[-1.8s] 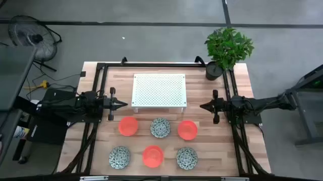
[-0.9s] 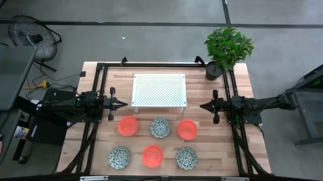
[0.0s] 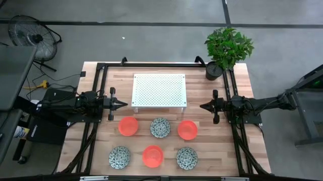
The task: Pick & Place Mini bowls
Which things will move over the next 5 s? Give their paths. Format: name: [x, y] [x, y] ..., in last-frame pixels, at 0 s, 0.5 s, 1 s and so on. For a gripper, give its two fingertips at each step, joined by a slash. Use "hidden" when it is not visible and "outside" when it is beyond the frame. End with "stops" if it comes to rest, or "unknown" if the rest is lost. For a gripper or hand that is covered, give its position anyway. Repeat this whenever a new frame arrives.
robot's right gripper: [199, 106]/[199, 106] [199, 106]/[199, 106] [199, 106]/[199, 106] [200, 102]/[200, 102] [200, 103]/[200, 103] [201, 101]/[201, 101] [201, 101]/[201, 101] [204, 120]/[204, 120] [204, 127]/[205, 125] [197, 127]/[201, 124] [193, 125]/[196, 122]

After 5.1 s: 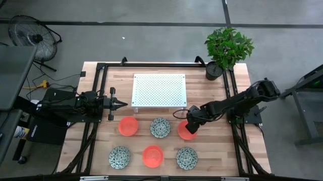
red mini bowl: [187, 130] [188, 130] [189, 131] [191, 133] [192, 123] [188, 109] [181, 97] [177, 88] [175, 85] [175, 88] [176, 89]
robot's right gripper: [192, 125]/[196, 122] [194, 125]/[196, 123] [195, 126]/[196, 125] [196, 128]/[196, 128] [196, 118]/[196, 118] [194, 99]/[194, 99] [185, 88]/[185, 88] [181, 80]/[181, 80] [180, 79]/[180, 79] [180, 83]/[180, 83] [180, 83]/[180, 82]

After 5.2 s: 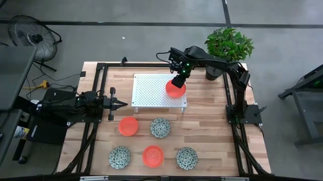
robot's right gripper: [179, 83]/[180, 81] [179, 79]/[181, 76] [178, 77]/[179, 73] [178, 86]/[179, 82] [178, 103]/[178, 98] [188, 126]/[188, 122] [190, 144]/[191, 139] [189, 149]/[190, 145] stops

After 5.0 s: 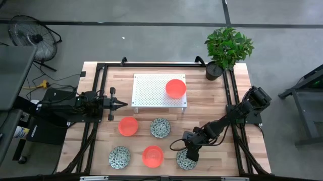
blue-and-white patterned mini bowl: [187, 158] [187, 158] [188, 160] [189, 159] [185, 146] [178, 123] [163, 101] [159, 94] [155, 87] [156, 94] [158, 104]
robot's right gripper: [189, 151]/[190, 147] [190, 150]/[190, 149] [190, 151]/[190, 151] [190, 149]/[190, 149] [184, 135]/[184, 135] [178, 111]/[178, 111] [165, 91]/[165, 91] [156, 79]/[156, 79] [155, 78]/[155, 78] [161, 87]/[161, 87] [161, 95]/[161, 95]

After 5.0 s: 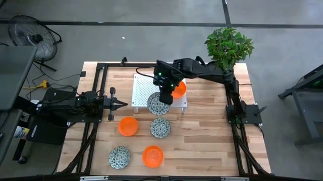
blue-and-white patterned mini bowl: [158, 104] [159, 105] [155, 102] [151, 98] [154, 98] [161, 110] [163, 121] [164, 124] [165, 126] [166, 128] [166, 129]
robot's left gripper: [128, 105]/[128, 105] [128, 106]/[128, 106] [128, 104]/[128, 105] [123, 94]/[123, 103] [130, 94]/[130, 100] [144, 110]/[140, 114] [150, 121]/[146, 121] [153, 119]/[149, 119] [152, 122]/[148, 122] [155, 126]/[150, 125] [154, 129]/[150, 128]
robot's right gripper: [161, 95]/[161, 95] [161, 96]/[161, 96] [159, 95]/[159, 95] [150, 87]/[150, 87] [154, 88]/[154, 88] [166, 104]/[166, 104] [164, 111]/[164, 111] [166, 115]/[166, 115] [165, 115]/[165, 115] [165, 116]/[165, 116] [166, 120]/[166, 120]

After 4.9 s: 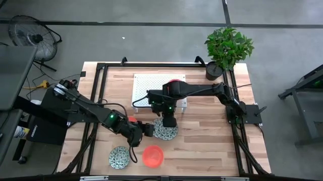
blue-and-white patterned mini bowl: [167, 129] [164, 126] [163, 123] [162, 119] [160, 114] [160, 115] [160, 118] [159, 118] [158, 116] [156, 110] [153, 105]
robot's left gripper: [154, 129]/[150, 128] [156, 126]/[151, 127] [150, 119]/[145, 119] [148, 117]/[143, 117] [150, 116]/[145, 115] [151, 116]/[147, 115] [155, 116]/[150, 115] [154, 116]/[152, 115] [153, 116]/[152, 116] [152, 115]/[152, 115] [146, 102]/[145, 102]
robot's right gripper: [166, 119]/[166, 119] [165, 116]/[165, 116] [165, 114]/[165, 114] [164, 108]/[164, 108] [162, 106]/[162, 106] [162, 106]/[162, 106] [161, 109]/[161, 109] [161, 108]/[161, 108] [161, 109]/[161, 108] [163, 104]/[164, 101] [177, 92]/[178, 87]

